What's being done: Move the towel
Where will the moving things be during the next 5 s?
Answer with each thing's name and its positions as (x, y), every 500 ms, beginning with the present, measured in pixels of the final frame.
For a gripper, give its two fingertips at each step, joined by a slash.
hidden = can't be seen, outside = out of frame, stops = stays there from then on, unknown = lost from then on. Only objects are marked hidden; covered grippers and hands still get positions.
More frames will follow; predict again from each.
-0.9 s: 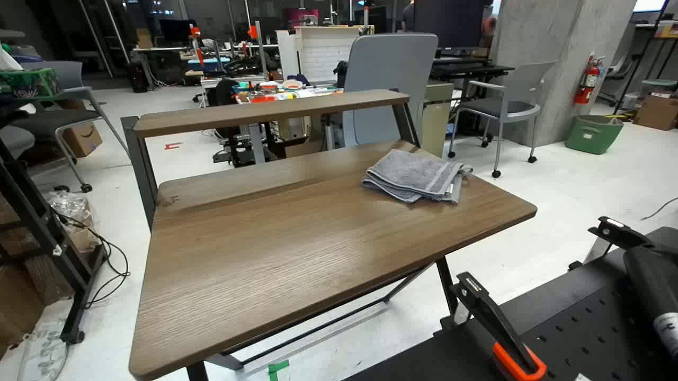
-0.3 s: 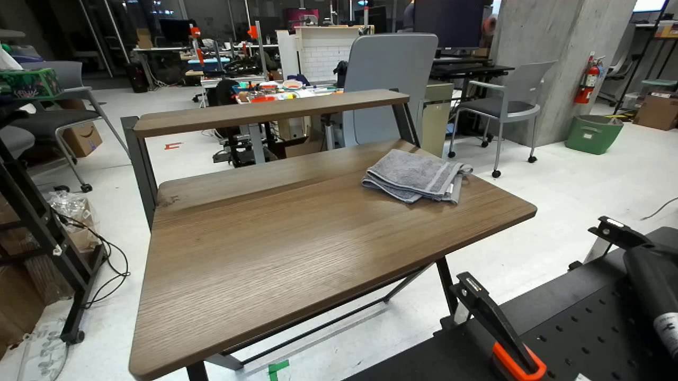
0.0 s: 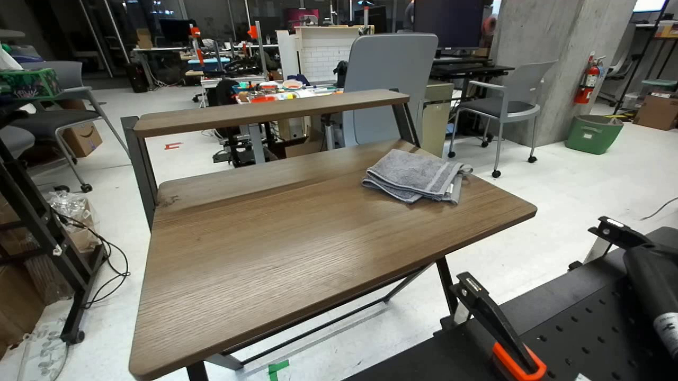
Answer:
gripper: outside outside outside outside outside outside outside outside (488, 56)/(422, 53) (458, 109)/(408, 102) (457, 142)/(416, 135)

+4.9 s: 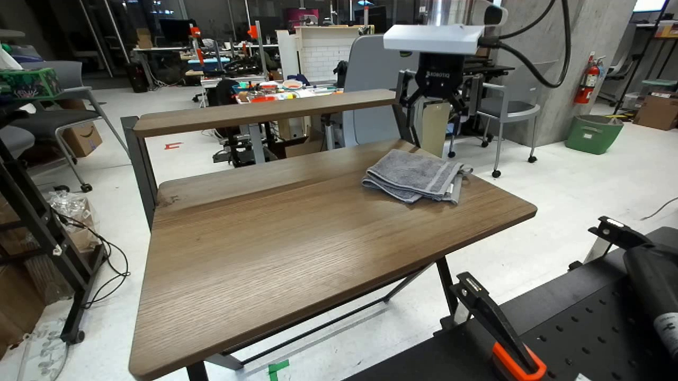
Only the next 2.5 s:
folded grey towel: (414, 176) (414, 176) (399, 179) (380, 184) (334, 199) (311, 206)
gripper: (455, 134)/(412, 127) (461, 160)/(421, 154) (445, 178)/(408, 172) (413, 185)/(376, 180) (365, 191)/(324, 189) (342, 199)/(298, 199)

